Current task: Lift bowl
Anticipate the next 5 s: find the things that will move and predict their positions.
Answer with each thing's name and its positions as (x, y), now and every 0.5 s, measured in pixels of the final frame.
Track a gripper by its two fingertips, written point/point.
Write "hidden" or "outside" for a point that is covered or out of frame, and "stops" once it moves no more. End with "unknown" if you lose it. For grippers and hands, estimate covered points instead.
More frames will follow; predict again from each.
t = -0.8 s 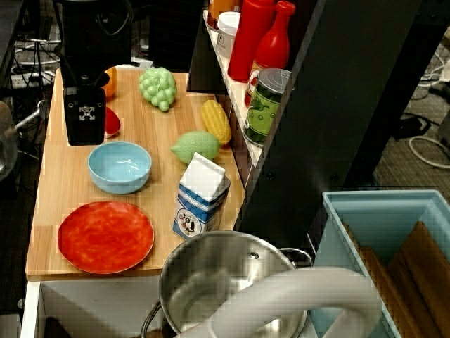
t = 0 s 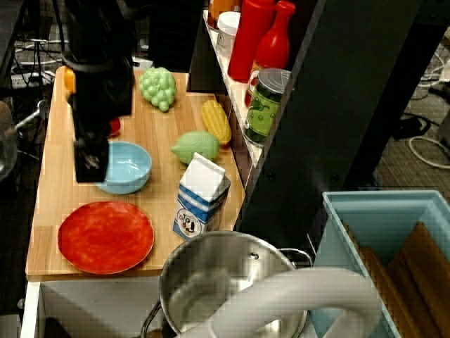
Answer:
light blue bowl: (120, 167) (120, 167) (120, 167) (120, 167) (119, 166) (114, 163) (107, 158) (100, 136) (102, 96) (106, 67) (109, 47)
black robot gripper: (91, 180)/(101, 151) (104, 185)/(111, 156) (117, 190)/(122, 161) (130, 195)/(133, 167) (125, 193)/(128, 170) (117, 188)/(120, 174) (113, 181)/(116, 172) (107, 156)/(109, 148) (110, 110)/(112, 103) (115, 76)/(117, 70) (118, 54)/(119, 49)

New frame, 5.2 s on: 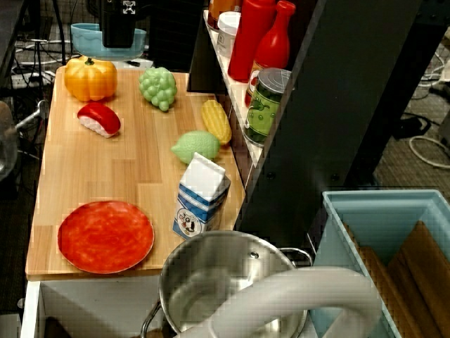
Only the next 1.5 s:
light blue bowl: (108, 41) (111, 32) (115, 26) (113, 25)
black robot gripper: (117, 47)/(119, 43) (121, 38)/(122, 34) (124, 30)/(125, 27) (123, 29)/(124, 25)

